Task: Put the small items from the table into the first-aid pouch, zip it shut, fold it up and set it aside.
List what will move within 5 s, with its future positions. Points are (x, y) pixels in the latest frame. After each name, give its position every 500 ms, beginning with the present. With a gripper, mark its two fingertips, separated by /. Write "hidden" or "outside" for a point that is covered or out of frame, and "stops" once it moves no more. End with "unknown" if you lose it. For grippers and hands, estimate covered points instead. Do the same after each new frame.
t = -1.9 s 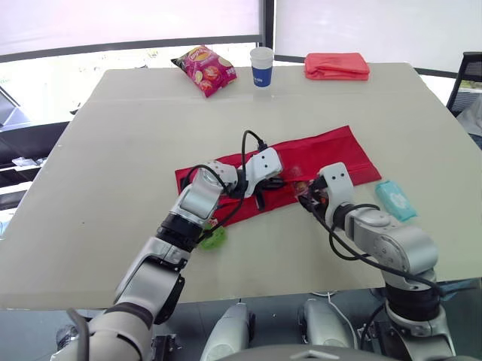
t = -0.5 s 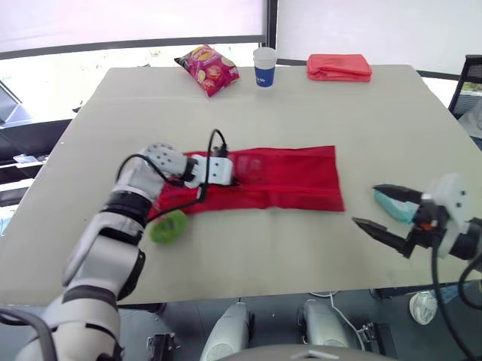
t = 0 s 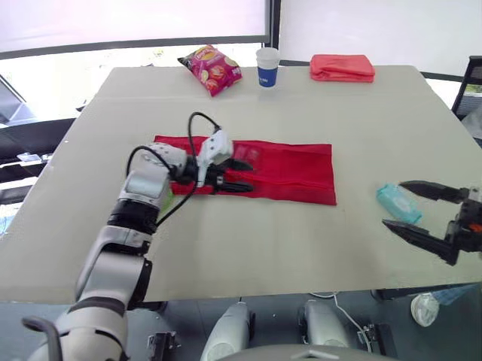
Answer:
red first-aid pouch: (240, 170) (240, 170) (240, 169) (255, 174) (272, 177) (276, 177) (280, 180) (279, 181) (279, 184) (280, 187) (281, 189)
teal wipes pack: (399, 204) (401, 207) (402, 207) (404, 208) (408, 207) (393, 203) (345, 199) hidden (356, 212) (354, 201) (350, 183)
small wrapped bandage roll: (252, 158) (256, 156) (256, 156) (262, 159) (271, 163) (280, 163) (294, 165) (293, 167) (293, 168) hidden hidden
green ring zipper charm: (160, 199) (160, 199) (160, 199) (165, 202) (172, 205) (175, 208) (178, 212) (178, 216) (177, 218) (178, 223) (180, 231)
left gripper: (254, 168)/(254, 188) (305, 189)/(297, 193) (301, 180)/(282, 198) (314, 182)/(291, 209) (332, 185)/(311, 214) (337, 181)/(318, 212) (340, 183)/(324, 214) (346, 189)/(325, 220) (347, 191)/(326, 221) stops
right gripper: (382, 220)/(398, 183) (401, 205)/(417, 169) (405, 203)/(419, 165) (409, 213)/(430, 185) (408, 219)/(432, 203) (386, 210)/(403, 197) (340, 205)/(357, 195) (343, 199)/(353, 191) (351, 212)/(364, 202) (354, 215)/(367, 204) (350, 202)/(358, 194)

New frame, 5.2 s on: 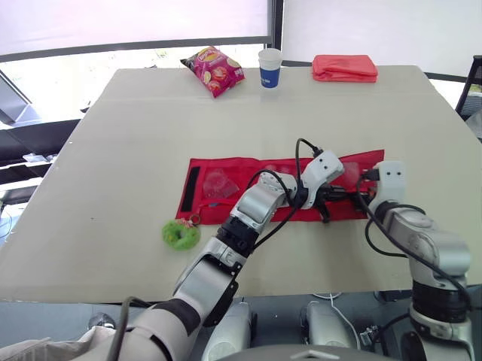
red first-aid pouch: (282, 190) (311, 208) (295, 207) (285, 204) (280, 202) (280, 203) (282, 204) (328, 206) (351, 208) (367, 210) (380, 212)
teal wipes pack: (349, 176) (368, 185) hidden hidden (332, 180) (333, 181) (334, 183) (382, 188) (407, 192) (427, 197) (443, 200)
small wrapped bandage roll: hidden hidden hidden hidden hidden hidden (291, 188) (334, 192) (358, 194) (378, 197) (393, 198)
green ring zipper charm: (181, 235) (191, 256) (180, 262) (172, 261) (167, 260) (169, 260) (172, 261) (206, 252) (230, 249) (251, 248) (268, 247)
left gripper: (349, 193)/(326, 222) (365, 200)/(338, 229) (357, 192)/(334, 222) (347, 192)/(323, 221) (339, 194)/(311, 222) (312, 186)/(300, 215) (280, 175)/(290, 207) (276, 175)/(284, 208) (278, 184)/(283, 208) (283, 195)/(282, 207) (289, 204)/(283, 207)
right gripper: (349, 196)/(355, 190) (365, 205)/(371, 200) (348, 204)/(354, 196) (348, 209)/(357, 200) (354, 215)/(366, 207) (360, 209)/(368, 203) (365, 199)/(368, 196) (424, 205)/(427, 202) (426, 211)/(433, 196) (414, 218)/(426, 188) (405, 224)/(420, 182)

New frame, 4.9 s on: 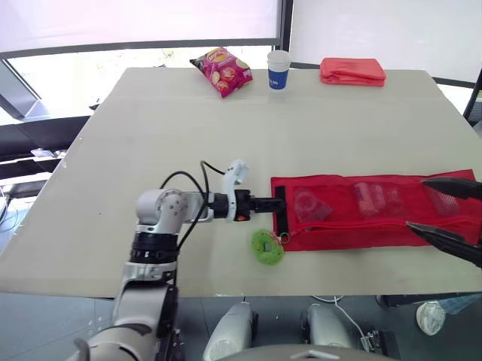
red first-aid pouch: (380, 212) (380, 213) (383, 209) (388, 203) (388, 201) (384, 201) (369, 198) (336, 189) (322, 182) (316, 181) (310, 180)
teal wipes pack: (443, 200) (442, 198) (442, 196) (445, 197) (442, 195) (439, 193) (428, 190) (397, 183) (380, 173) (375, 171) (369, 168)
small wrapped bandage roll: (393, 199) (392, 198) (392, 198) hidden (391, 189) (388, 188) (379, 187) (348, 180) (329, 175) (325, 172) (321, 170)
green ring zipper charm: (267, 247) (268, 249) (273, 241) (287, 218) (293, 219) (307, 218) (357, 218) (435, 210) (450, 203) (438, 203) (426, 202)
left gripper: (286, 204)/(282, 207) (300, 205)/(291, 208) (294, 207)/(291, 210) (306, 183)/(304, 187) (305, 185)/(303, 188) (296, 189)/(294, 191) (277, 194)/(275, 196) (242, 191)/(240, 193) (234, 178)/(235, 184) (248, 164)/(257, 177) (262, 150)/(279, 170)
right gripper: (405, 223)/(421, 181) (402, 229)/(418, 187) (362, 233)/(379, 193) (302, 233)/(321, 210) (296, 227)/(313, 214) (314, 226)/(323, 218) (368, 223)/(372, 219) (448, 214)/(452, 211) (459, 202)/(463, 198) (433, 188)/(437, 185) (407, 175)/(411, 172)

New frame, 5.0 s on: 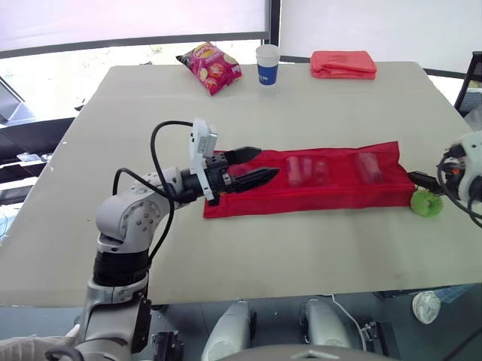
red first-aid pouch: (310, 180) (306, 180) (312, 180) (351, 171) (330, 176) (314, 180) (312, 179) (311, 179) (303, 177) (298, 175) (309, 178)
teal wipes pack: (369, 168) (368, 172) (371, 171) (397, 148) hidden hidden hidden hidden hidden hidden hidden
small wrapped bandage roll: (321, 170) (319, 171) (320, 171) (348, 165) hidden hidden hidden hidden hidden hidden hidden
green ring zipper charm: (426, 202) (428, 213) (429, 215) (474, 178) (415, 185) (362, 193) (336, 205) (322, 214) (318, 216) (311, 220) (312, 223)
left gripper: (262, 150)/(279, 170) (273, 164)/(286, 194) (276, 168)/(288, 199) (282, 160)/(295, 190) (274, 160)/(288, 188) (266, 162)/(282, 188) (264, 167)/(281, 192) (262, 171)/(278, 195) (249, 177)/(266, 199) (228, 187)/(245, 204) (215, 193)/(231, 199)
right gripper: (407, 175)/(411, 172) (391, 199)/(404, 192) (406, 192)/(410, 189) (444, 154)/(447, 150) (403, 156)/(415, 148) (364, 162)/(382, 148) (339, 180)/(355, 161) (358, 181)/(374, 170) (364, 183)/(369, 180) (358, 198)/(362, 195) (376, 201)/(388, 194)

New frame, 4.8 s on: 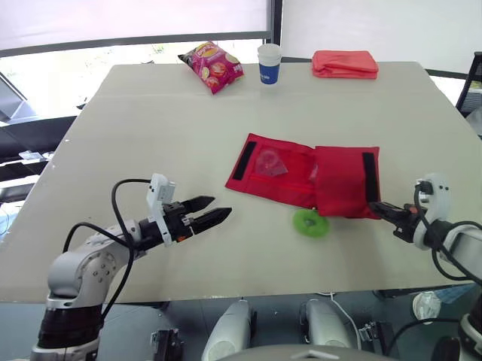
red first-aid pouch: (307, 178) (311, 180) (325, 181) (337, 182) (338, 182) (338, 182) (340, 182) stops
green ring zipper charm: (311, 223) (313, 223) (322, 223) (330, 223) (332, 223) (334, 223) (336, 223) stops
left gripper: (215, 198)/(232, 209) (215, 187)/(230, 185) (246, 178)/(250, 180) (272, 171)/(265, 176) (273, 171)/(265, 177) (275, 171)/(265, 178) (282, 168)/(269, 178) (285, 158)/(270, 176) (269, 159)/(253, 177) (281, 164)/(266, 182) (281, 166)/(264, 183)
right gripper: (368, 205)/(373, 203) (389, 196)/(412, 181) (375, 200)/(395, 172) (365, 204)/(383, 165) (368, 205)/(387, 166) (371, 207)/(391, 166) (371, 207)/(393, 167) (368, 209)/(390, 170) (364, 209)/(388, 171) (357, 214)/(382, 177) (355, 215)/(382, 179)

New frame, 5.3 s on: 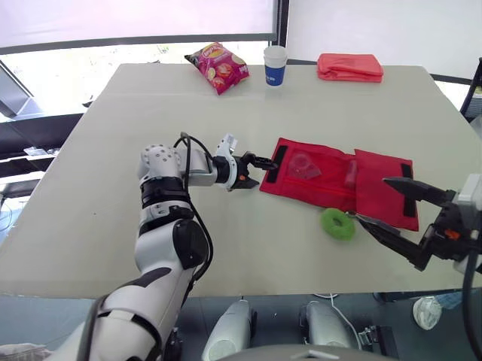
red first-aid pouch: (341, 183) (355, 185) (353, 183) (355, 184) (355, 184) (314, 178) (295, 175) (296, 176) (297, 176) (262, 168) (265, 161)
green ring zipper charm: (337, 224) (353, 226) (352, 226) (354, 226) (356, 228) (345, 224) (341, 222) (341, 222) (341, 223) (306, 221) (296, 221)
left gripper: (278, 166)/(260, 183) (291, 170)/(276, 187) (298, 164)/(290, 170) (305, 161)/(294, 168) (299, 169)/(294, 172) (258, 173)/(255, 176) (242, 178)/(239, 181) (246, 182)/(243, 185) (250, 186)/(247, 189) (216, 170)/(214, 173) (234, 154)/(232, 157)
right gripper: (354, 215)/(382, 179) (355, 216)/(381, 178) (354, 218)/(379, 180) (358, 218)/(384, 179) (366, 214)/(395, 176) (360, 209)/(384, 171) (356, 207)/(377, 168) (355, 205)/(375, 167) (354, 203)/(372, 166) (332, 186)/(347, 160) (298, 176)/(305, 170)

